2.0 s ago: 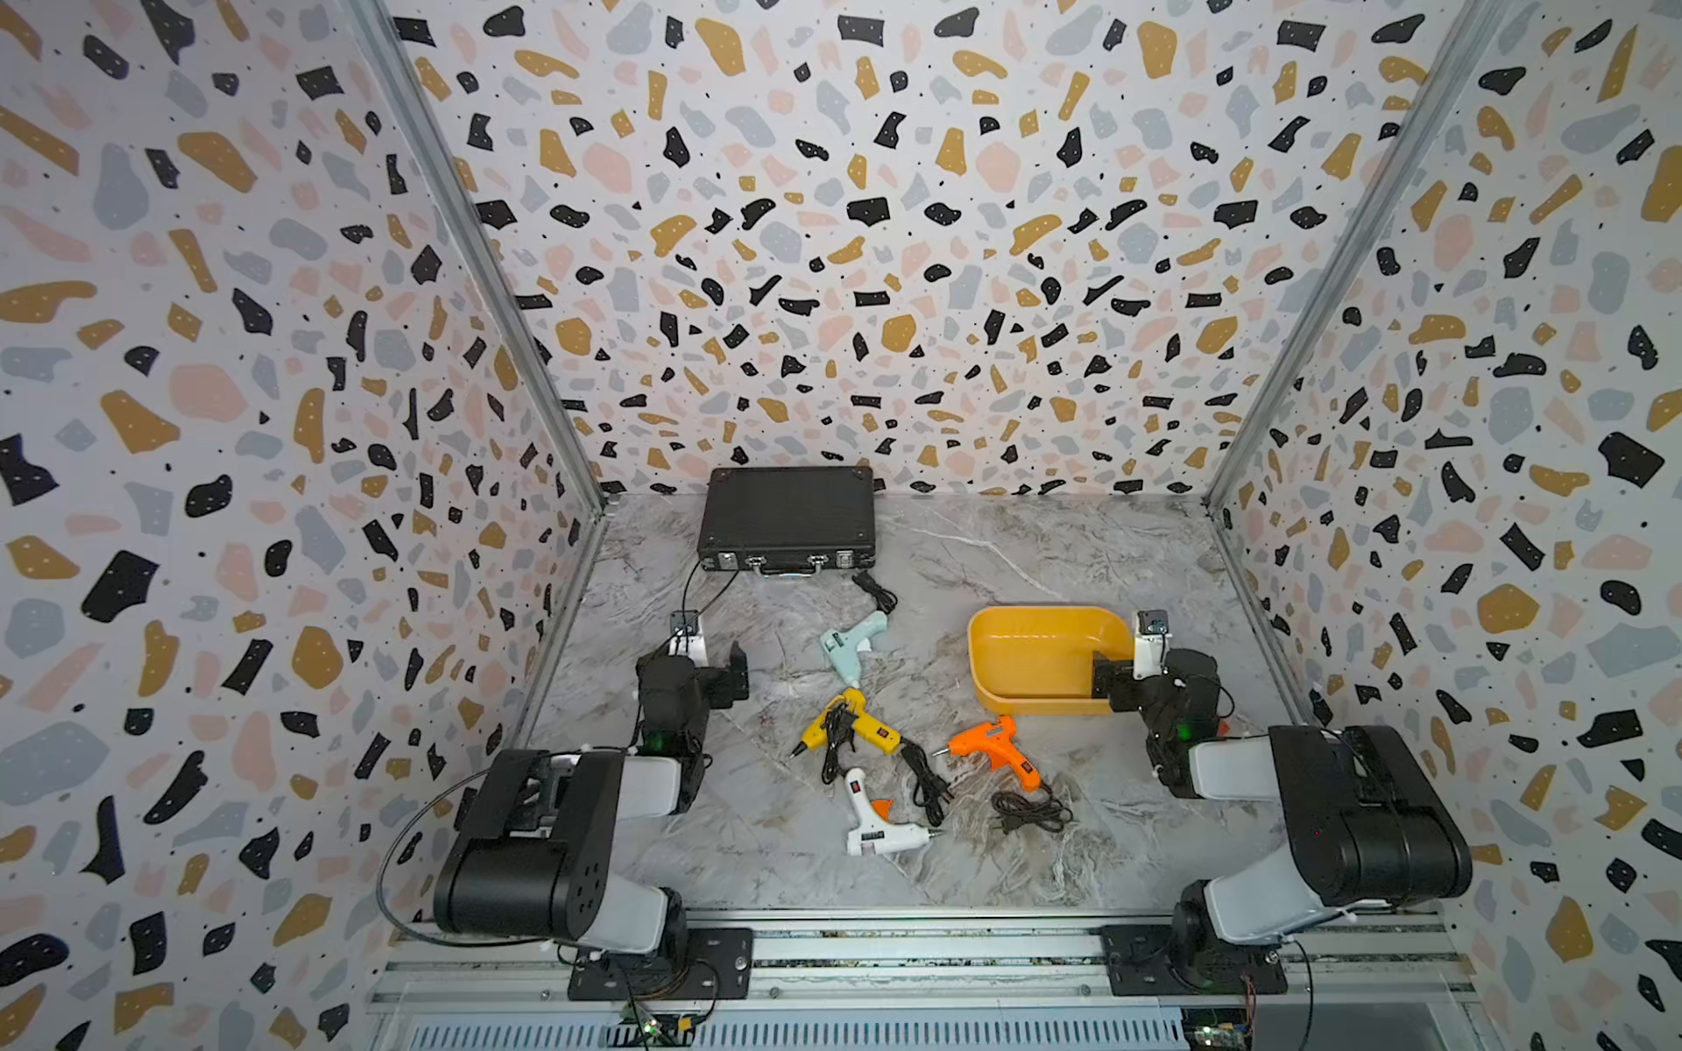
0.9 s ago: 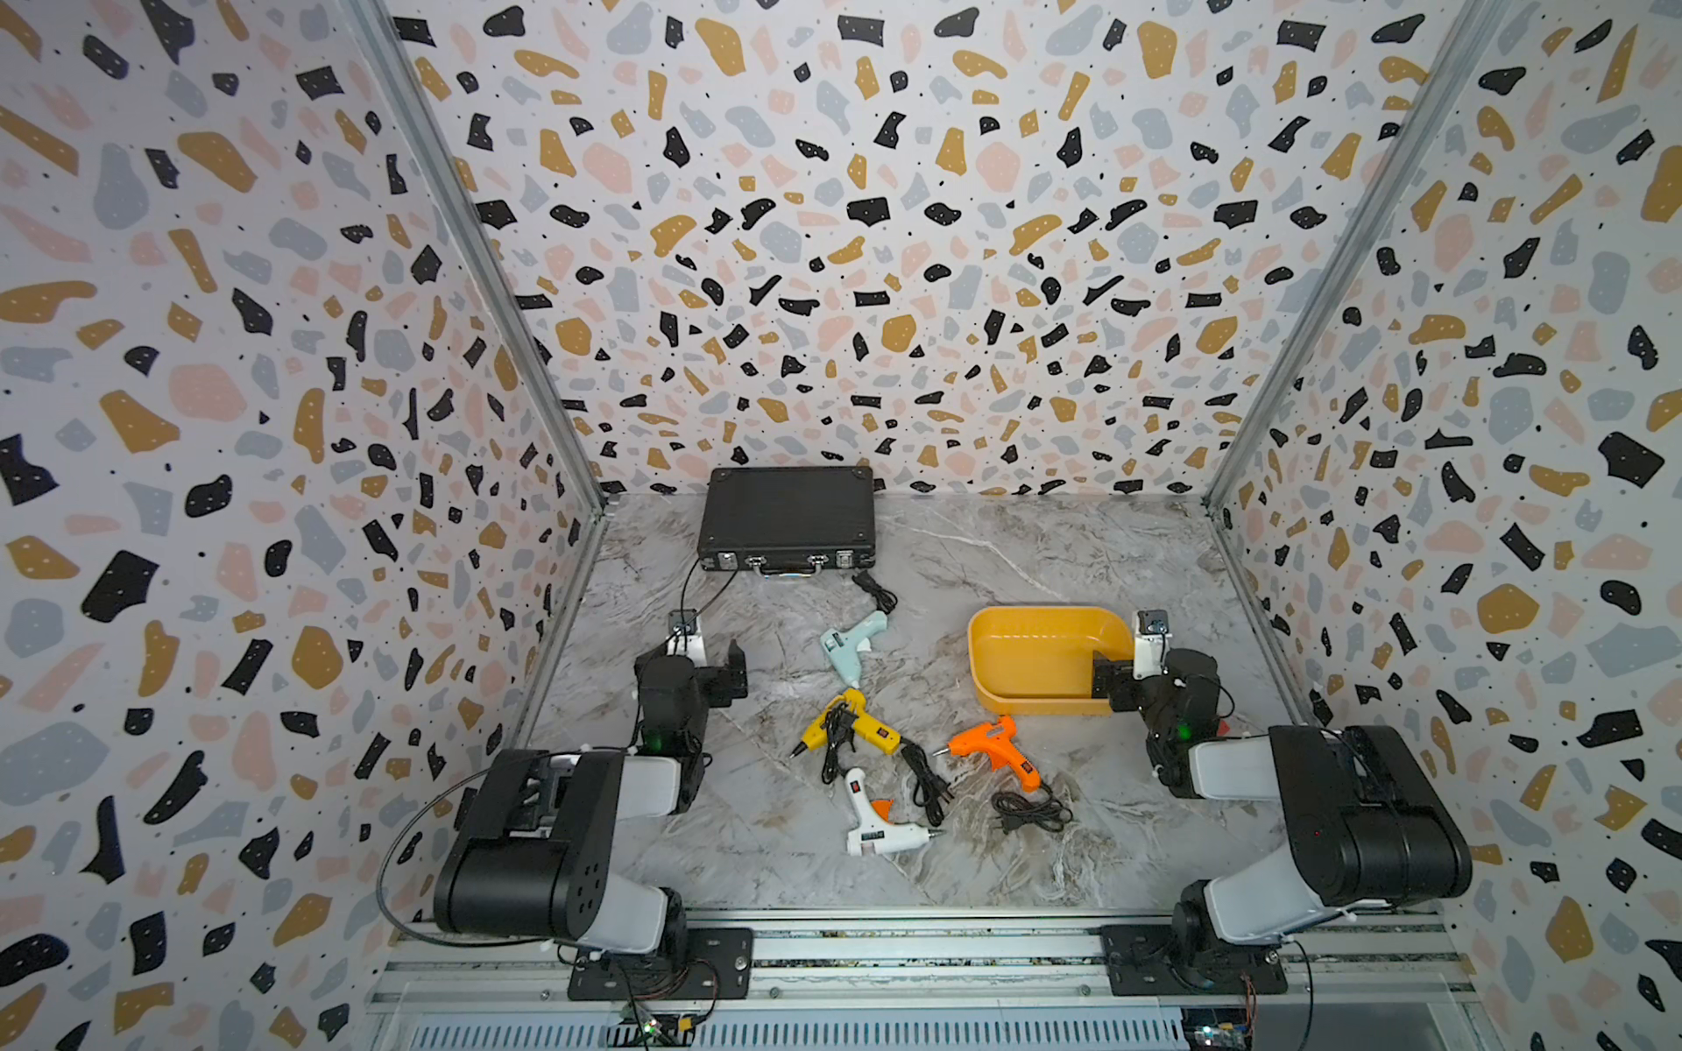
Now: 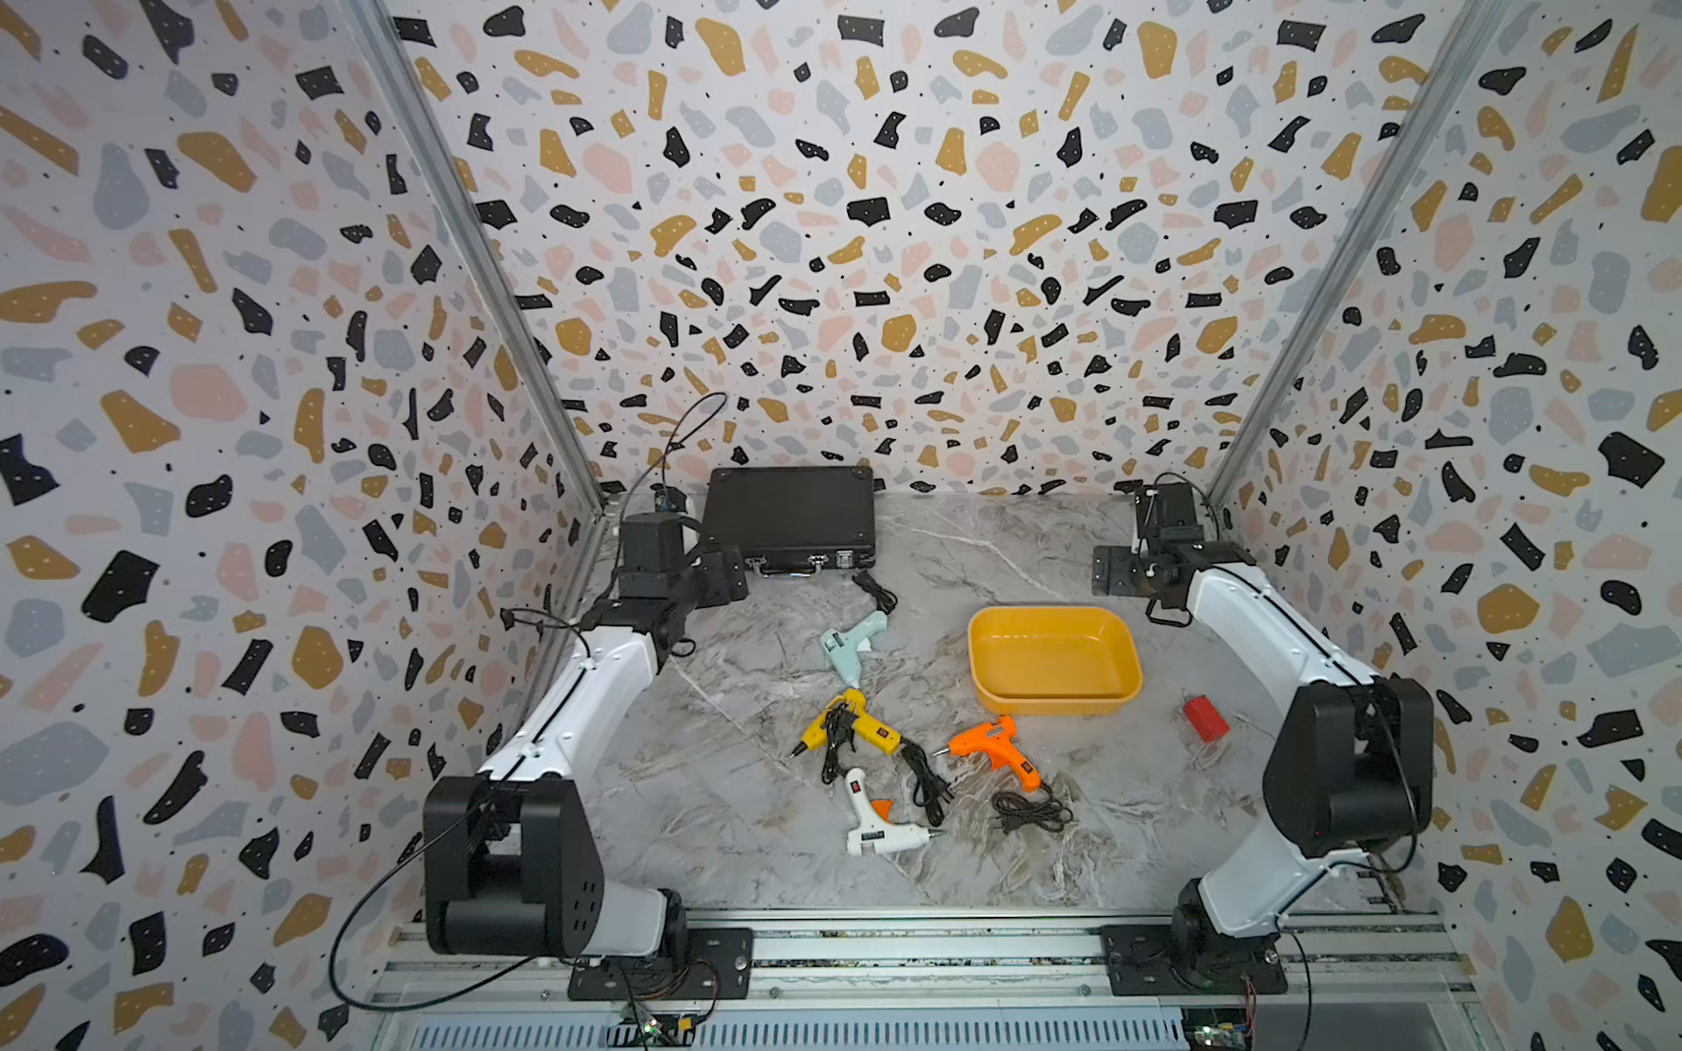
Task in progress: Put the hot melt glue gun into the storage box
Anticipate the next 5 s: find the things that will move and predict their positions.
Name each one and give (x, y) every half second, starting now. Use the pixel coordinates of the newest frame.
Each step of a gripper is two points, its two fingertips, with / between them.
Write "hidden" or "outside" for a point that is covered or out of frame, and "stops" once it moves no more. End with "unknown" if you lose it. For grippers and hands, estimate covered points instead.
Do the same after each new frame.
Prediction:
yellow storage box: (1054, 657) (1054, 657) (1033, 644) (1009, 628) stops
orange glue gun: (996, 749) (996, 749) (996, 749) (996, 749) (996, 749) (996, 749) (996, 743) (996, 730) (989, 713) (964, 720) (962, 721)
robot's left gripper: (680, 571)/(739, 562) (686, 655)/(734, 644) (700, 687)/(726, 680) (705, 696)/(733, 688) (708, 709)/(738, 699) (717, 715)/(747, 705) (717, 715)/(747, 705) (737, 710)/(767, 701) (826, 671)/(847, 659) (910, 693)/(933, 686) (931, 695)/(950, 692)
robot's right gripper: (1100, 565)/(1165, 575) (1096, 636)/(1142, 648) (1100, 665)/(1103, 666) (1067, 633)/(1088, 641) (1033, 657)/(1070, 658) (1006, 749)/(1042, 742) (1006, 771)/(1037, 761) (1015, 769)/(1025, 764) (1002, 743)/(1011, 737) (978, 752)/(983, 744) (973, 753)/(978, 745)

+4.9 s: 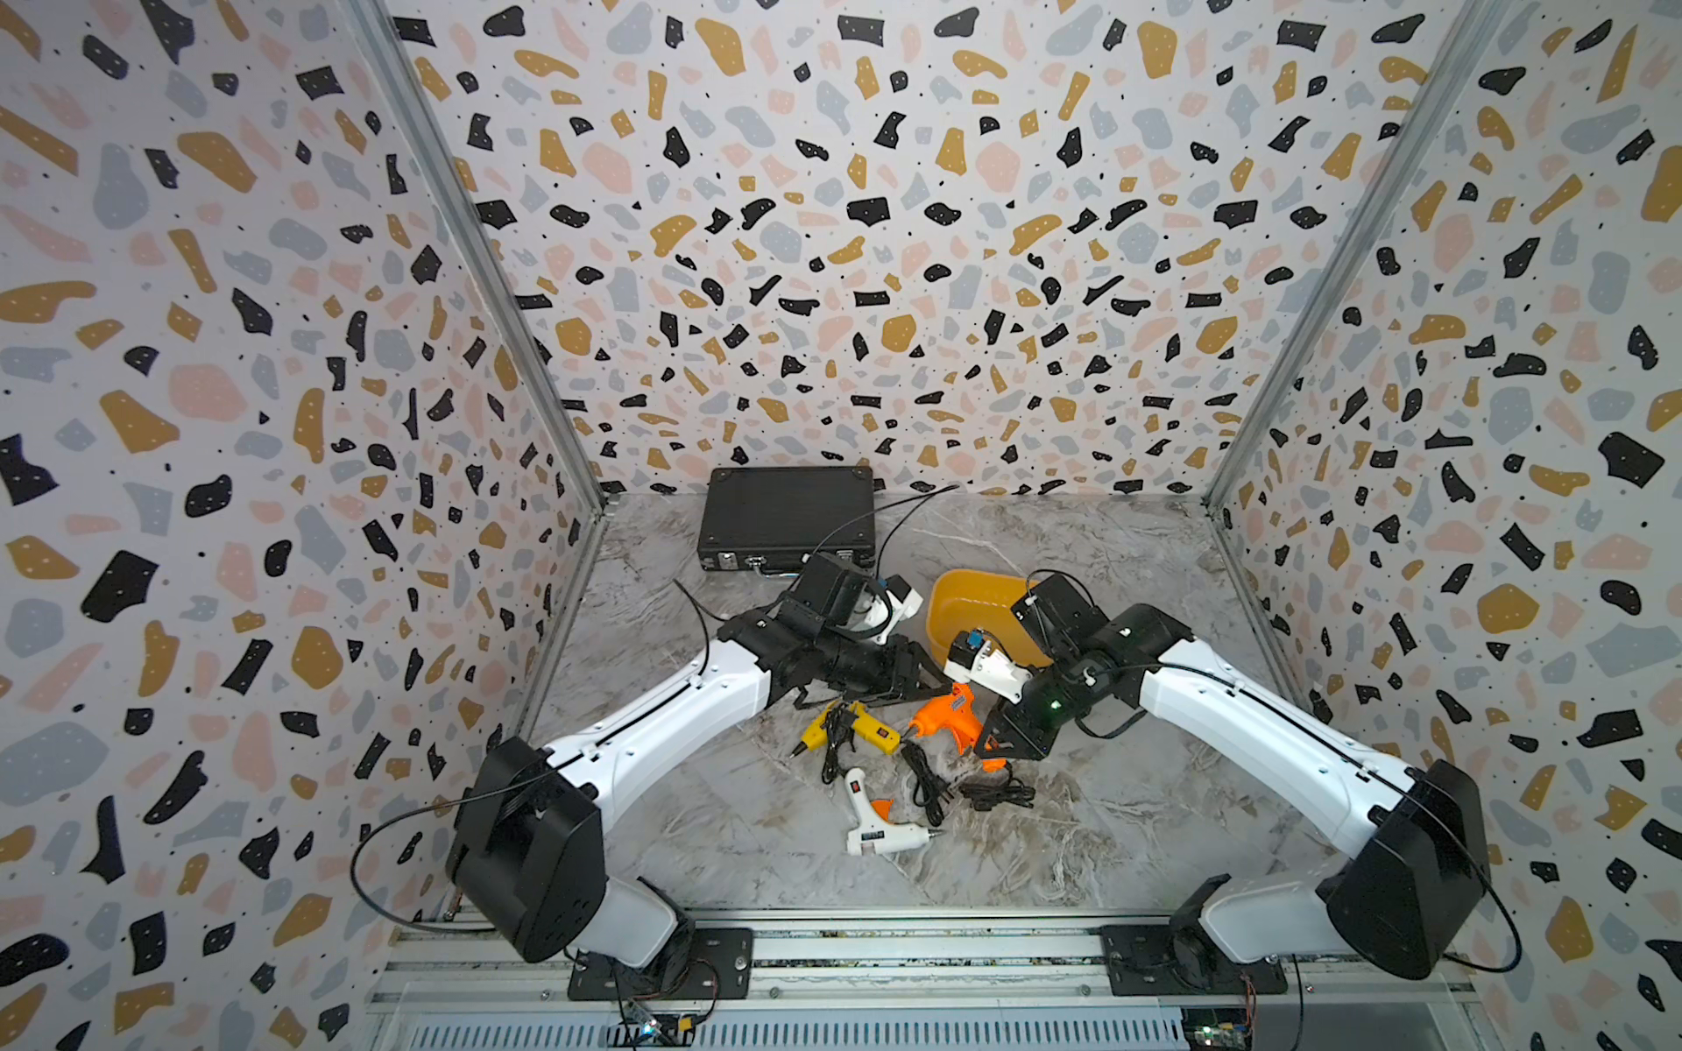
orange glue gun: (962, 720) (962, 725) (964, 715) (950, 592) (986, 546) (995, 568) (1002, 595) (1005, 616) (999, 628) stops
robot's left gripper: (930, 693)/(949, 689) (935, 716)/(947, 714) (942, 701)/(954, 699) (921, 592)/(931, 586) (963, 543)/(970, 534) (981, 571)/(988, 563) (989, 605)/(998, 599) (987, 616)/(997, 610) (980, 623)/(1001, 614) (975, 598)/(1006, 590) (957, 574)/(986, 572)
robot's right gripper: (974, 753)/(979, 745) (973, 755)/(978, 746) (979, 742)/(993, 723) (1038, 668)/(1074, 639) (1098, 647)/(1148, 626) (1098, 657)/(1148, 637) (1098, 669)/(1146, 650) (1096, 670)/(1144, 651) (1095, 672)/(1144, 652) (1093, 672)/(1142, 652) (1076, 679)/(1121, 657)

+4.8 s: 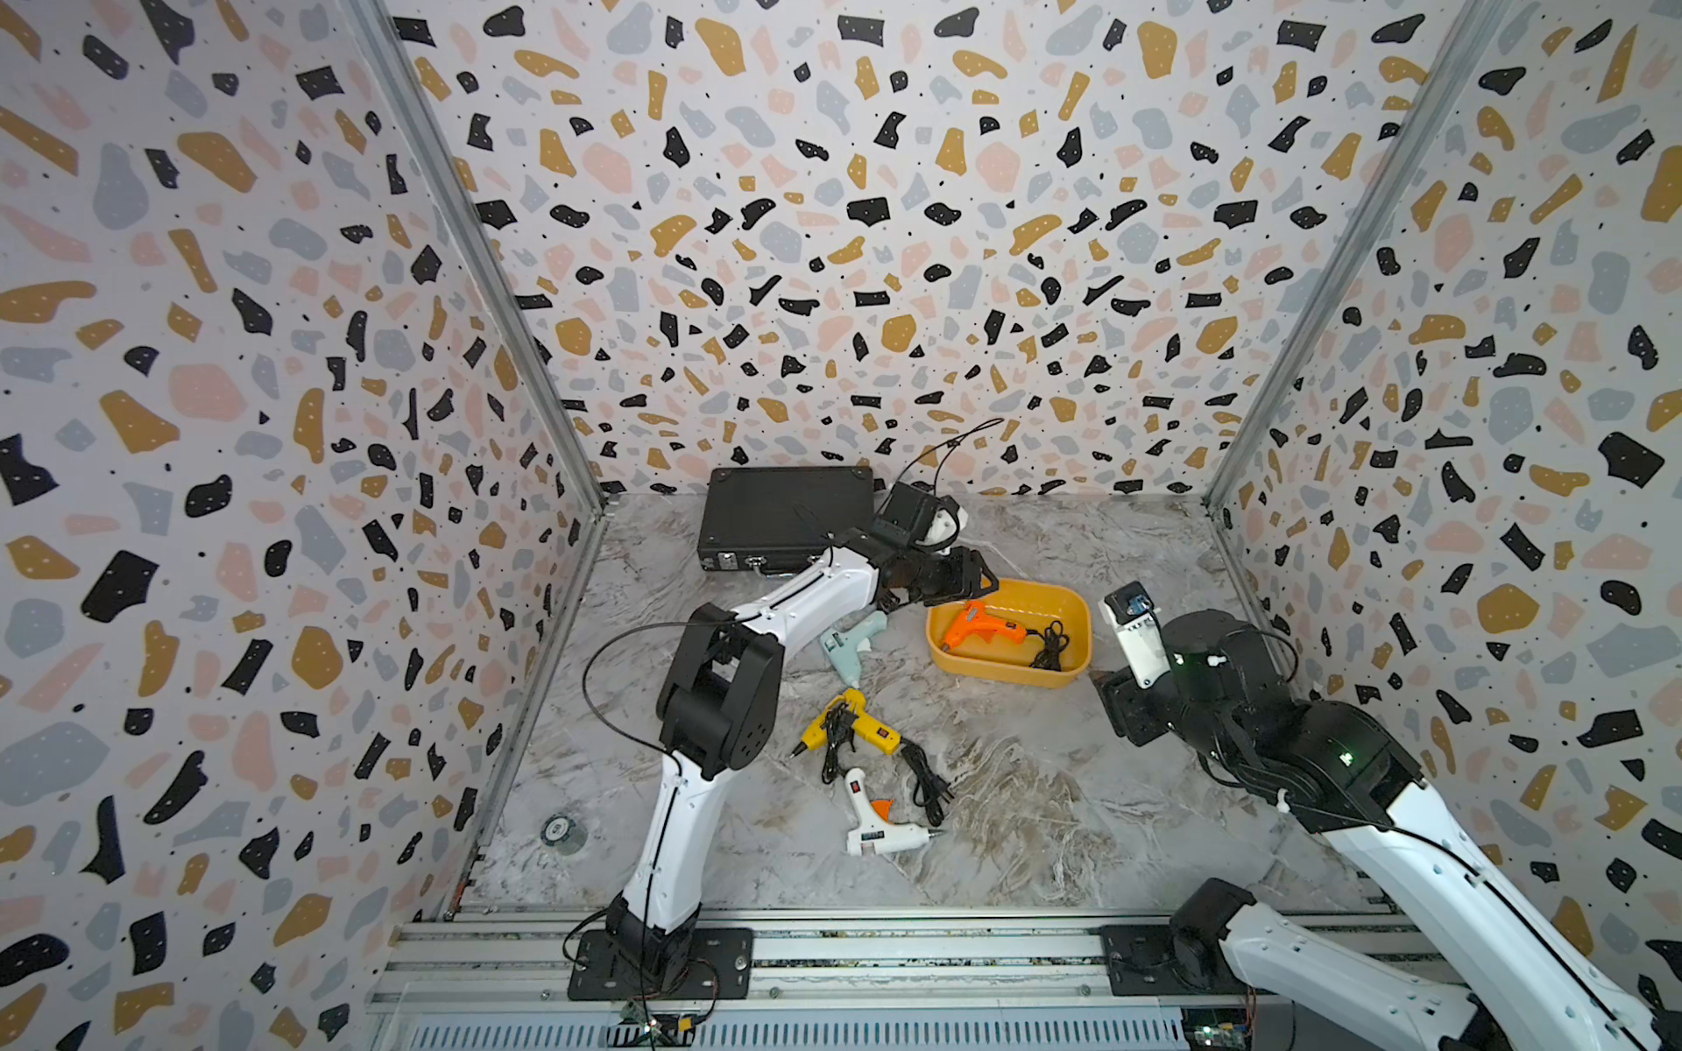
white glue gun: (880, 822) (880, 822) (880, 822) (880, 822) (880, 822) (880, 822) (880, 822) (880, 822) (883, 821) (897, 811) (931, 746)
robot's left gripper: (972, 591)/(1000, 586) (827, 576)/(875, 575) (746, 686)/(801, 680) (733, 699)/(789, 690) (707, 714)/(766, 702) (714, 742)/(758, 730) (684, 775)/(731, 761) (659, 792)/(710, 776) (644, 800)/(698, 785) (639, 785)/(696, 775) (670, 756)/(724, 748)
robot's right gripper: (1089, 674)/(1137, 653) (1028, 708)/(1065, 686) (1001, 717)/(1036, 698) (982, 702)/(1018, 688) (934, 711)/(971, 700) (911, 715)/(932, 705) (881, 811)/(911, 792) (850, 818)/(885, 797) (837, 806)/(864, 791) (860, 799)/(870, 794) (895, 712)/(908, 713)

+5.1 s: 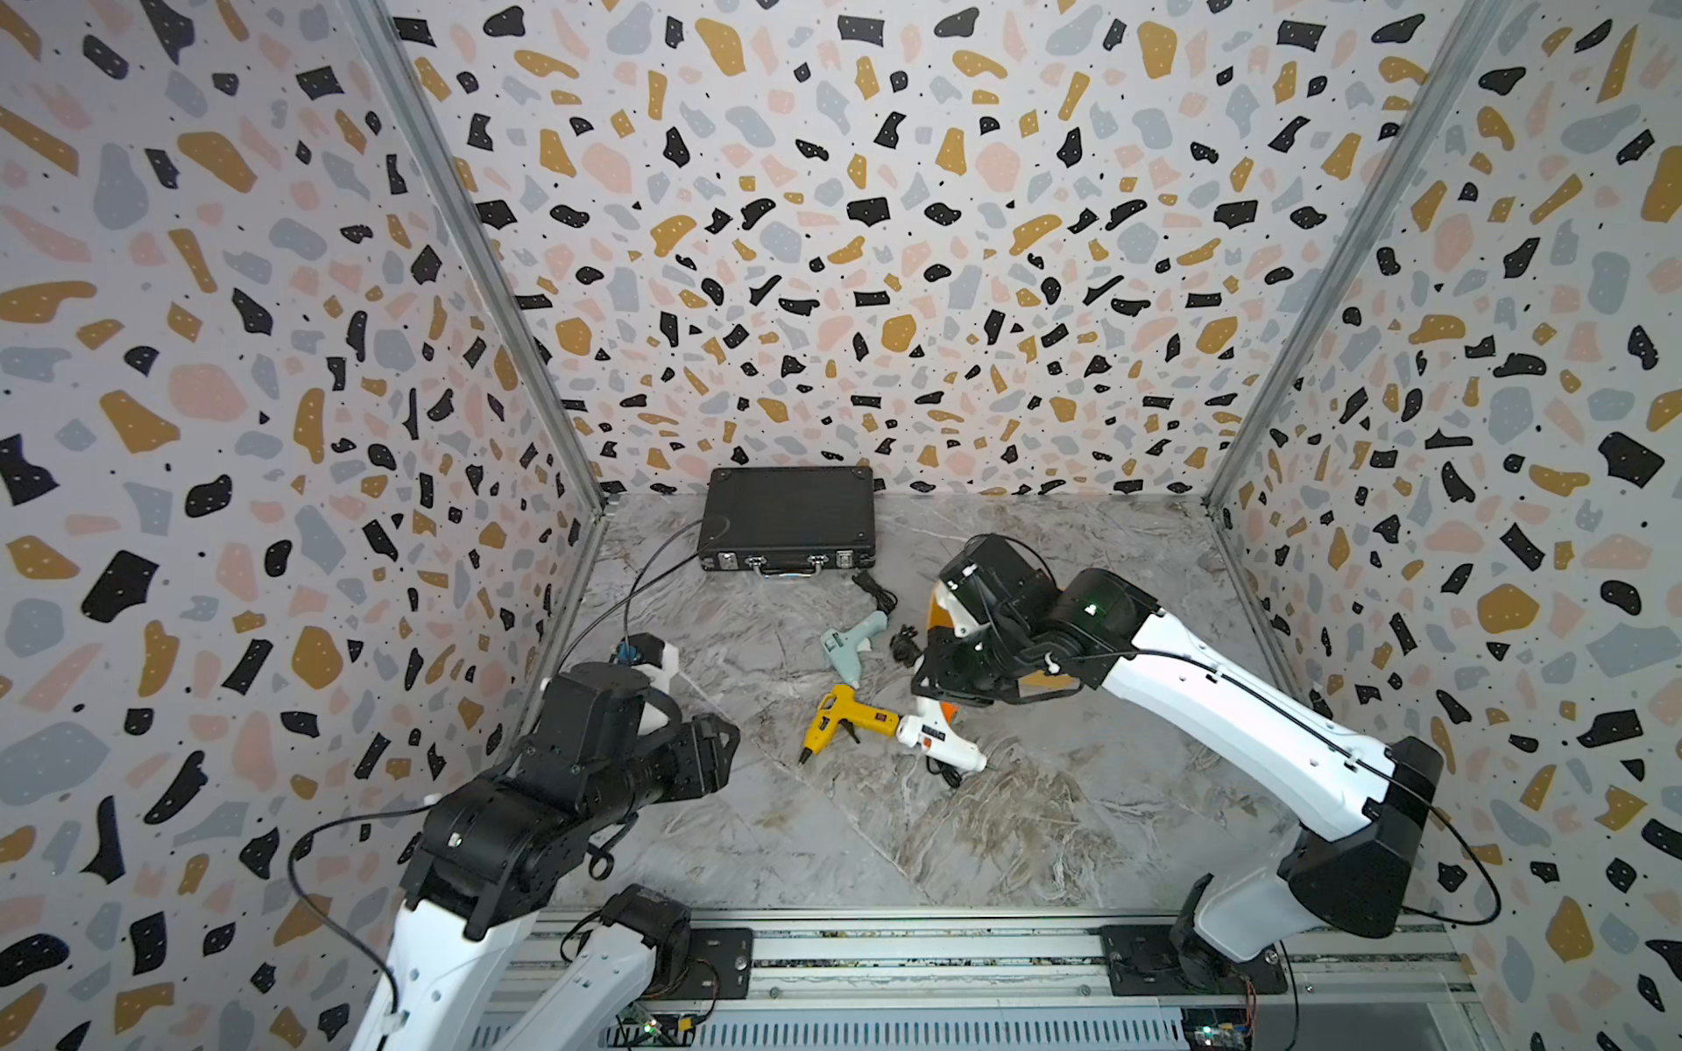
white glue gun: (938, 730) (928, 707) (927, 688) (926, 678) (924, 669) (922, 660) (912, 560) (954, 570) (980, 595) (988, 614) (988, 615)
robot's left gripper: (689, 740)/(739, 732) (812, 667)/(853, 660) (867, 662)/(903, 654) (894, 678)/(928, 673) (904, 679)/(931, 676) (916, 665)/(929, 664) (908, 571)/(918, 571) (951, 579)/(958, 576) (984, 605)/(991, 602) (984, 622)/(990, 620) (985, 619)/(992, 616)
robot's right gripper: (914, 688)/(926, 691) (920, 672)/(929, 683) (918, 650)/(925, 662) (918, 637)/(924, 649) (915, 628)/(922, 640) (925, 623)/(932, 634) (997, 613)/(1021, 637) (1089, 691)/(1126, 699) (1108, 708)/(1148, 710) (1111, 724)/(1151, 726) (1107, 726)/(1148, 728)

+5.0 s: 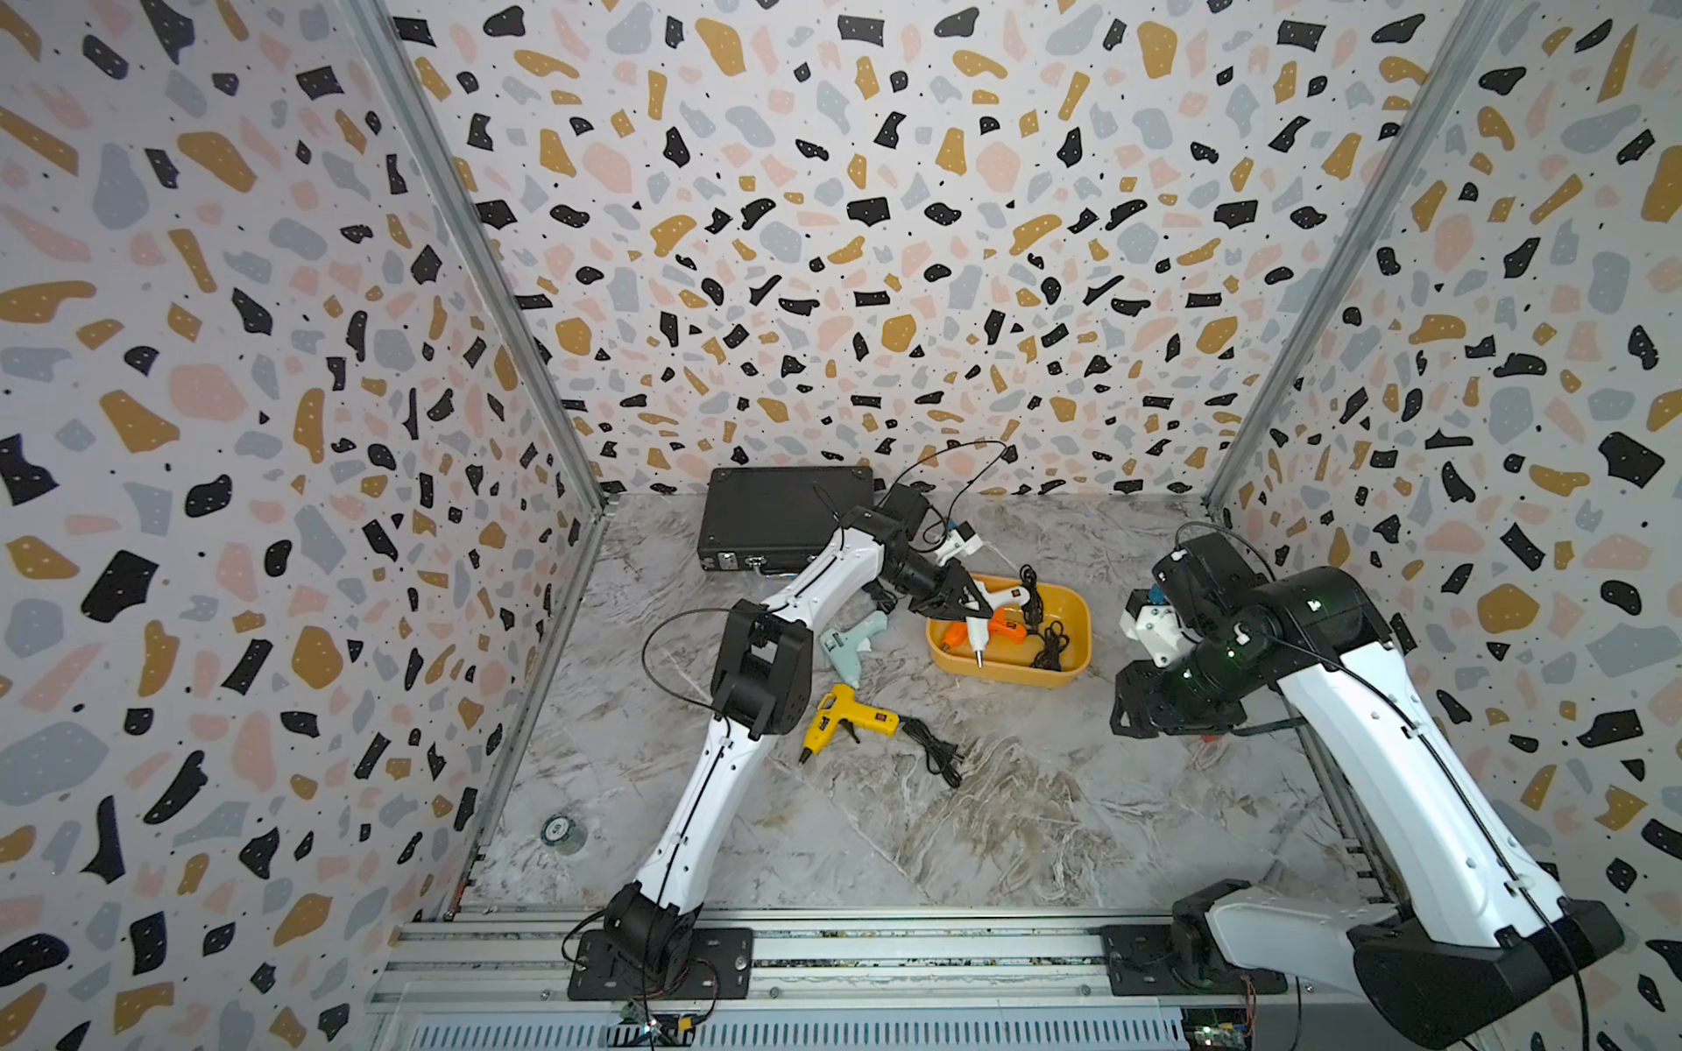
yellow glue gun: (849, 720) (849, 720) (849, 720) (849, 720) (849, 720) (849, 720) (849, 720) (849, 720) (848, 721) (847, 722) (875, 640)
robot's left gripper: (985, 619)/(992, 616) (975, 607)/(989, 601) (969, 599)/(985, 594) (962, 591)/(981, 585) (951, 574)/(983, 568) (889, 548)/(929, 550) (789, 704)/(835, 714) (788, 723)/(832, 739) (800, 725)/(833, 740) (812, 730)/(831, 739) (830, 666)/(853, 671)

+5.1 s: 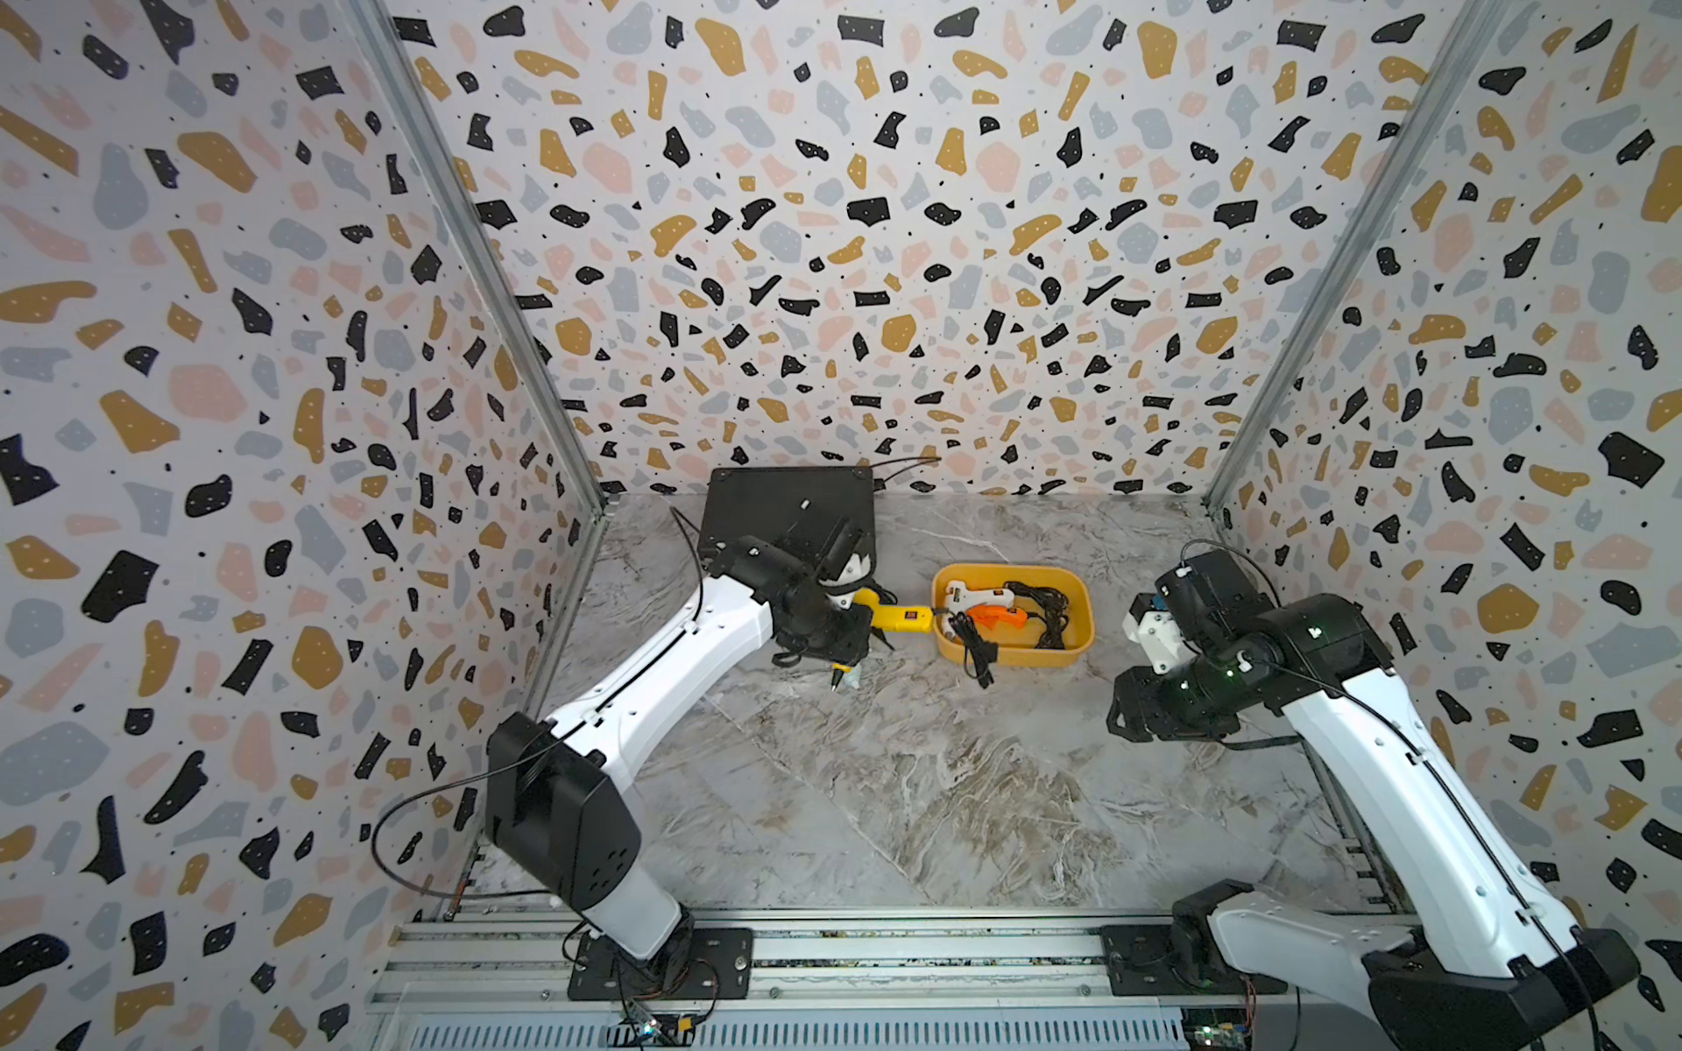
yellow glue gun: (880, 625) (988, 560) (993, 578) (999, 586) (988, 589) (983, 599) stops
robot's left gripper: (842, 648)/(865, 653) (942, 583)/(964, 585) (957, 601)/(978, 601) (965, 612)/(986, 612) (959, 612)/(979, 614) (951, 617)/(981, 620) (939, 585)/(984, 592) (810, 595)/(858, 591) (820, 646)/(864, 637) (838, 631)/(877, 632) (863, 611)/(898, 625)

